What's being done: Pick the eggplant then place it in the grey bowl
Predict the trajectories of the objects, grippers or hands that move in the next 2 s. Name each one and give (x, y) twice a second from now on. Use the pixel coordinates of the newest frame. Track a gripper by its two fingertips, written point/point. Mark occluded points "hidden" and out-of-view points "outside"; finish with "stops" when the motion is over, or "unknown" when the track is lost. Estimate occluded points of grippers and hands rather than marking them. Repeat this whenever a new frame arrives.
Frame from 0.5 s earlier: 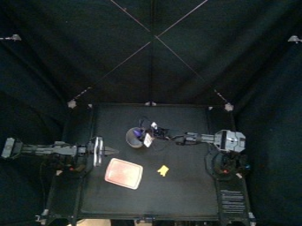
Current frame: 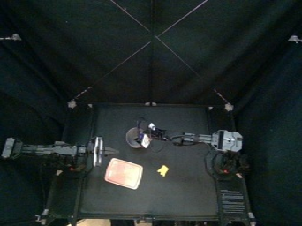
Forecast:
purple eggplant: (141, 137) (138, 139) (136, 139) (135, 140) (134, 140)
right gripper: (134, 139)/(137, 126) (154, 136)/(156, 127) (166, 146)/(167, 137) (179, 157)/(178, 147) (186, 163)/(185, 152)

